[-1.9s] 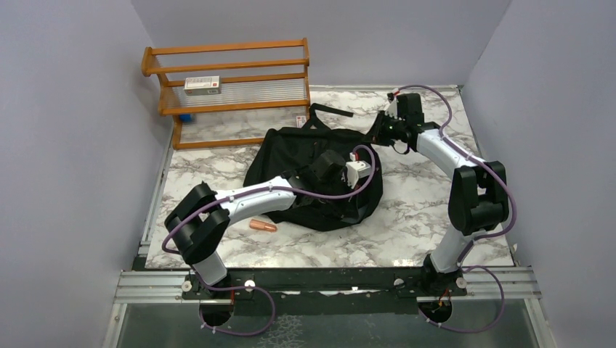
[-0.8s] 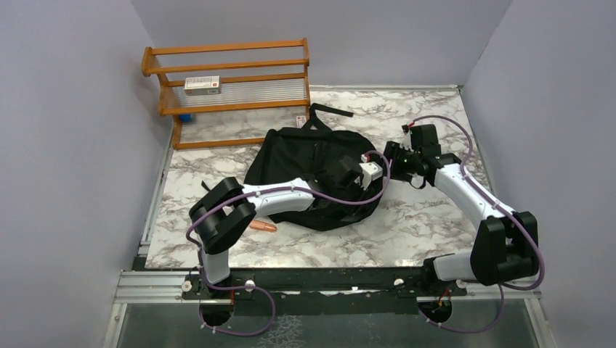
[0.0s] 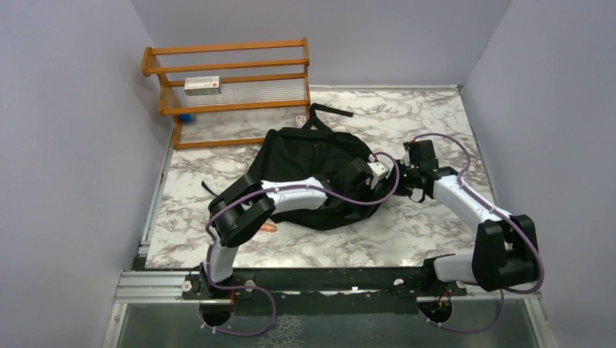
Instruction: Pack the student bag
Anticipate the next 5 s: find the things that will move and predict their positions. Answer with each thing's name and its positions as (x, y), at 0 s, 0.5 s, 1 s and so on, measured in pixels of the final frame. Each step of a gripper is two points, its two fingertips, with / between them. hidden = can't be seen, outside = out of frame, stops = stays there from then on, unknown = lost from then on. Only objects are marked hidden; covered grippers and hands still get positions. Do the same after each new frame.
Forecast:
left gripper: (380, 192)/(373, 198) (385, 190)/(378, 197) (384, 190)/(377, 197) (378, 189)/(370, 196) (370, 191)/(362, 198) (367, 196)/(358, 203) (363, 187)/(354, 194) (370, 169)/(360, 176) stops
right gripper: (390, 181)/(392, 187) (390, 183)/(392, 187) (390, 183)/(392, 187) (387, 184)/(389, 189) (384, 186)/(386, 190) (381, 164)/(387, 173) (375, 150)/(383, 159) (371, 147)/(377, 156) (370, 152)/(375, 158) stops

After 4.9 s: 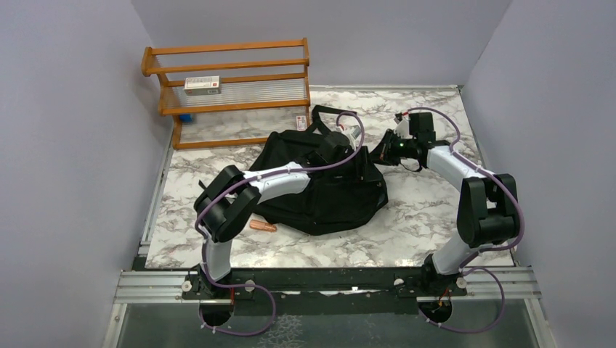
left gripper: (372, 173)/(364, 179) (372, 174)/(364, 180) (372, 175)/(364, 180) (372, 177)/(364, 183) (368, 184)/(362, 190) (361, 197)/(356, 200) (359, 202)/(355, 205) (362, 201)/(359, 203) (365, 200)/(361, 203) (358, 202)/(354, 205) (338, 201)/(334, 204)
right gripper: (370, 156)/(372, 160) (369, 156)/(372, 160) (369, 156)/(372, 160) (370, 153)/(373, 157) (373, 147)/(376, 151) (371, 143)/(374, 147) (375, 149)/(383, 156) (379, 168)/(388, 177) (381, 187)/(386, 196) (382, 181)/(384, 186) (383, 172)/(385, 176)

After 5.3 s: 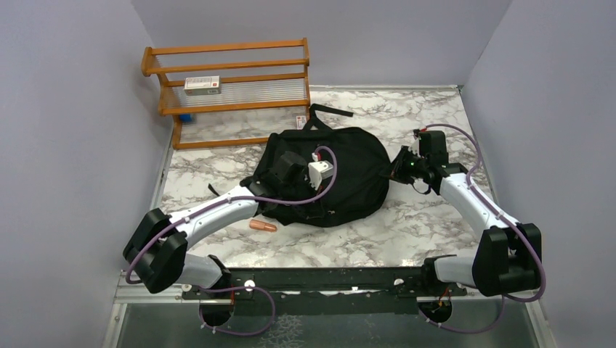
black backpack: (321, 176) (322, 173) (322, 169) (324, 167) (331, 166) (332, 169) stops
left gripper: (318, 199)/(314, 202) (311, 188)/(307, 191) (306, 175)/(302, 178) (298, 164)/(294, 166) (295, 153)/(291, 156) (310, 137)/(306, 141) (318, 137)/(314, 141) (328, 140)/(324, 143) (334, 141)/(330, 144) stops
right gripper: (387, 173)/(389, 177) (383, 164)/(385, 168) (378, 154)/(380, 158) (378, 146)/(380, 150) (386, 145)/(388, 149) (388, 148)/(391, 153) (381, 141)/(385, 146) (388, 138)/(394, 145) (389, 140)/(396, 147) (384, 141)/(393, 149) (379, 141)/(388, 149)

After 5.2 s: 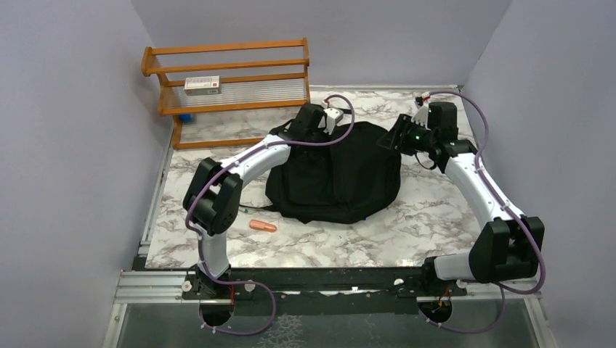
left gripper: (332, 143)/(328, 146) (330, 151)/(326, 154) (330, 154)/(326, 157) (330, 158)/(327, 161) (332, 173)/(328, 177) (336, 191)/(330, 195) (336, 202)/(328, 207) (312, 188)/(303, 193) (295, 178)/(287, 183) (291, 175)/(285, 179) (292, 167)/(288, 170)
right gripper: (376, 141)/(386, 149) (359, 138)/(370, 145) (347, 131)/(356, 139) (347, 130)/(353, 136) (347, 132)/(351, 136) (347, 134)/(351, 138) (346, 133)/(352, 137) (333, 138)/(344, 143) (328, 151)/(339, 155) (331, 162)/(339, 164) (335, 159)/(340, 161)

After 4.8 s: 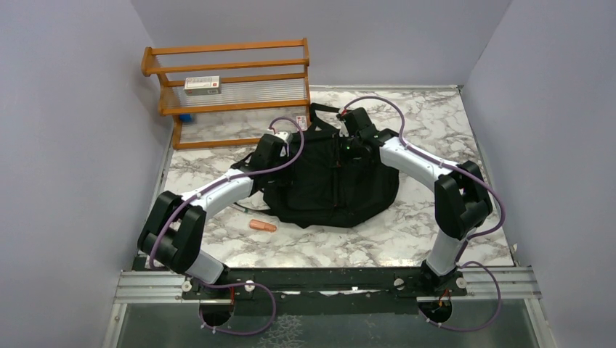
black backpack: (331, 177) (331, 172) (353, 157) (376, 146) (393, 138) (389, 142) (385, 145) stops
black highlighter with orange cap: hidden hidden hidden hidden (307, 196) (307, 196) (307, 196) (307, 196) (307, 196) (308, 196) (319, 187)
left gripper: (291, 174)/(287, 177) (294, 156)/(290, 159) (314, 131)/(310, 134) (337, 112)/(333, 115) (350, 106)/(345, 110) (336, 134)/(329, 140) (323, 163)/(314, 169) (312, 185)/(304, 193) (310, 190)/(310, 199) (309, 193)/(312, 199) (319, 184)/(322, 191)
right gripper: (335, 163)/(340, 165) (336, 152)/(341, 154) (357, 133)/(362, 135) (381, 116)/(386, 119) (395, 109)/(400, 113) (381, 127)/(390, 132) (367, 145)/(379, 152) (358, 158)/(371, 166) (361, 157)/(374, 166) (360, 158)/(373, 168) (354, 159)/(368, 172)

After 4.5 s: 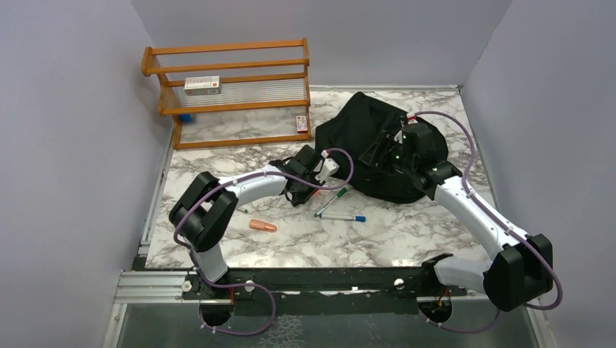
black highlighter with orange cap: (307, 196) (318, 187) (329, 178) (336, 173) hidden hidden hidden hidden hidden hidden hidden
left gripper: (308, 193)/(311, 200) (318, 184)/(321, 191) (328, 176)/(331, 182) (337, 170)/(340, 176) (345, 155)/(344, 161) (358, 128)/(354, 133) (370, 130)/(366, 135) (376, 141)/(372, 146) (376, 145)/(370, 150) (376, 139)/(367, 145) (375, 131)/(365, 137)
right gripper: (360, 158)/(373, 167) (355, 159)/(368, 171) (350, 161)/(362, 175) (346, 164)/(359, 179) (367, 156)/(379, 169) (401, 153)/(408, 170) (411, 157)/(417, 175) (410, 158)/(416, 177) (408, 160)/(414, 178) (402, 156)/(409, 174) (394, 150)/(401, 169)

